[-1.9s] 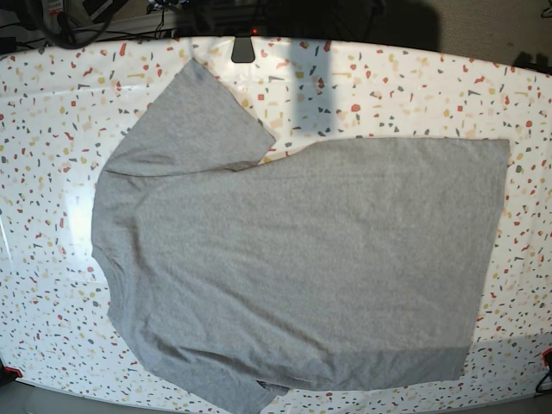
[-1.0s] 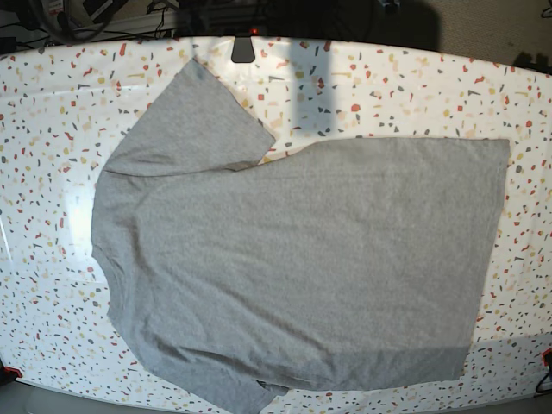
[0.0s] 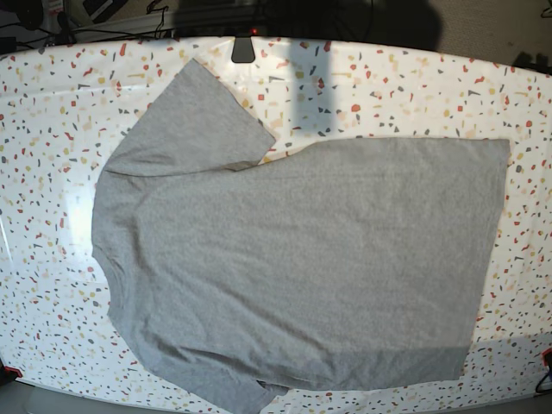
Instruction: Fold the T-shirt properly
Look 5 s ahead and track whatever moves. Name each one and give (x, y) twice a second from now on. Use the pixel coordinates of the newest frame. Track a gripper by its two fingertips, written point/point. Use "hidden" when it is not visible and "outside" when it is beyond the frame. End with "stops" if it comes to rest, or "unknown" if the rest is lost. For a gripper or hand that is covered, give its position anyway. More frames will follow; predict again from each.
robot's left gripper: outside (450, 9)/(443, 6) (477, 89)/(469, 84) (509, 152)/(488, 134) (496, 150)/(484, 130) (496, 155)/(486, 141) (476, 145)/(475, 144) stops
robot's right gripper: outside (148, 5)/(141, 9) (119, 63)/(112, 69) (105, 114)/(98, 119) (99, 116)/(92, 122) (96, 138)/(89, 144) (105, 132)/(89, 150) (151, 99)/(144, 120) (153, 104)/(148, 124) (156, 112)/(152, 134) (156, 117)/(151, 139)

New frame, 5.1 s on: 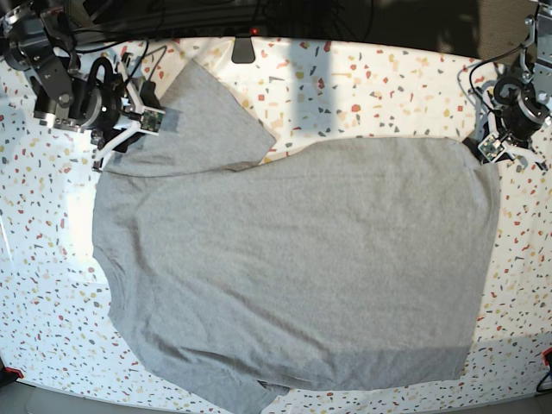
gray T-shirt: (283, 249) (283, 249) (283, 249) (283, 249) (283, 249) (283, 249) (283, 249) (285, 253) (290, 239) (298, 212) (301, 210)
robot's left gripper: (477, 145)/(475, 144) (476, 146)/(475, 144) (476, 145)/(475, 144) (476, 146)/(475, 144) (475, 147)/(474, 145) (475, 147)/(474, 145) (475, 147)/(474, 145) (469, 140)/(468, 139) (502, 139)/(501, 137) (513, 113)/(511, 112) (532, 124)/(530, 123)
robot's right gripper: (153, 118)/(147, 140) (142, 123)/(134, 145) (143, 105)/(137, 127) (146, 98)/(141, 120) (164, 111)/(157, 132) (165, 112)/(158, 136) (164, 124)/(163, 126) (136, 167)/(135, 169) (150, 116)/(149, 118) (162, 59)/(161, 61) (156, 89)/(155, 90)

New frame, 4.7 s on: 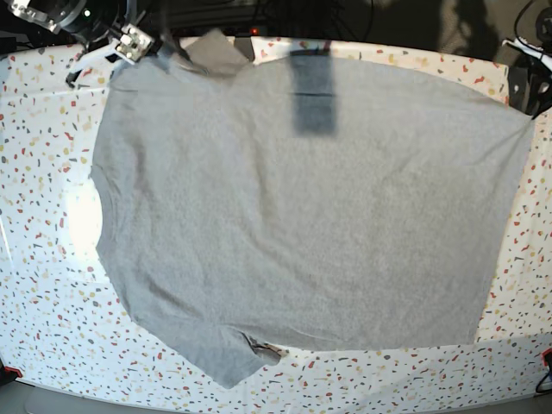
gray T-shirt: (302, 200) (300, 216) (299, 232) (298, 248) stops
robot's left gripper: (527, 112)/(525, 111) (529, 140)/(528, 140) (504, 197)/(503, 196) (509, 207)/(508, 206) (508, 198)/(507, 197) (521, 200)/(506, 195) (537, 195)/(523, 186) (499, 165)/(487, 151) (507, 170)/(502, 163) (499, 160)/(499, 159) (496, 163)/(495, 163)
robot's right gripper: (168, 47)/(167, 49) (143, 121)/(142, 123) (118, 193)/(116, 194) (153, 221)/(152, 222) (162, 230)/(161, 231) (155, 210)/(139, 229) (144, 210)/(127, 230) (145, 177)/(130, 198) (142, 175)/(127, 196) (142, 123)/(128, 146) (129, 118)/(117, 141)

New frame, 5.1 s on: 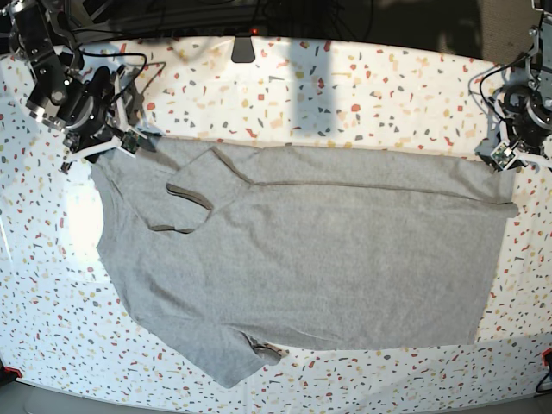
gray T-shirt: (295, 248) (295, 248) (293, 248) (294, 225) (293, 195) (292, 177) stops
robot's left gripper: (496, 163)/(495, 163) (495, 164)/(495, 163) (493, 165)/(493, 165) (503, 133)/(502, 133) (516, 101)/(516, 101) (513, 83)/(512, 82) (524, 96)/(509, 84) outside (548, 182)/(531, 176) (530, 250)/(516, 249) (495, 295)/(481, 297)
robot's right gripper: (130, 124)/(119, 147) (126, 129)/(115, 151) (110, 167)/(109, 168) (121, 116)/(120, 117) (102, 61)/(101, 62) (101, 57)/(100, 59) (99, 51)/(89, 63) (105, 88)/(92, 101) (114, 166)/(99, 175) (90, 237)/(77, 241) (101, 285)/(90, 286)

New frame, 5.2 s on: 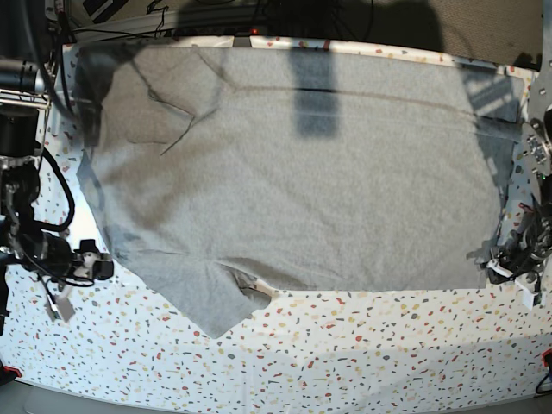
robot's left gripper: (504, 276)/(490, 278) (503, 258)/(489, 260) (474, 262)/(473, 262) (488, 265)/(487, 265) (501, 261)/(486, 266) (487, 263)/(475, 265) (479, 257)/(478, 258) (475, 255)/(474, 256) (474, 256)/(473, 256) (474, 256)/(473, 256) (466, 259)/(465, 259)
robot's right gripper: (117, 281)/(106, 283) (148, 267)/(137, 271) (147, 275)/(135, 278) (148, 275)/(136, 279) (163, 275)/(152, 279) (162, 269)/(151, 273) (162, 286)/(150, 290) (172, 278)/(153, 288) (139, 266)/(121, 273) (134, 257)/(132, 257) (134, 267)/(133, 268)

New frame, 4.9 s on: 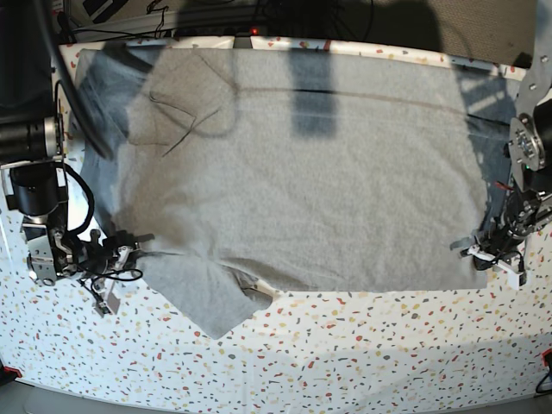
gray T-shirt: (288, 175) (279, 186) (281, 185) (284, 184) (285, 168) (286, 152) (285, 147) (283, 142) stops
robot's left gripper: (468, 259)/(467, 259) (461, 266)/(460, 266) (457, 277)/(456, 277) (461, 287)/(460, 287) (488, 253)/(487, 252) (508, 227)/(507, 227) (506, 185)/(505, 184) (515, 178)/(498, 176) (509, 191)/(492, 189) (480, 196)/(462, 194) (480, 196)/(461, 194)
robot's right gripper: (137, 266)/(136, 267) (118, 295)/(117, 295) (134, 265)/(132, 266) (124, 245)/(123, 246) (125, 224)/(124, 225) (78, 198)/(77, 199) (78, 184)/(77, 185) (98, 175)/(76, 183) (153, 235)/(131, 245) (157, 264)/(137, 266) (183, 245)/(163, 249)

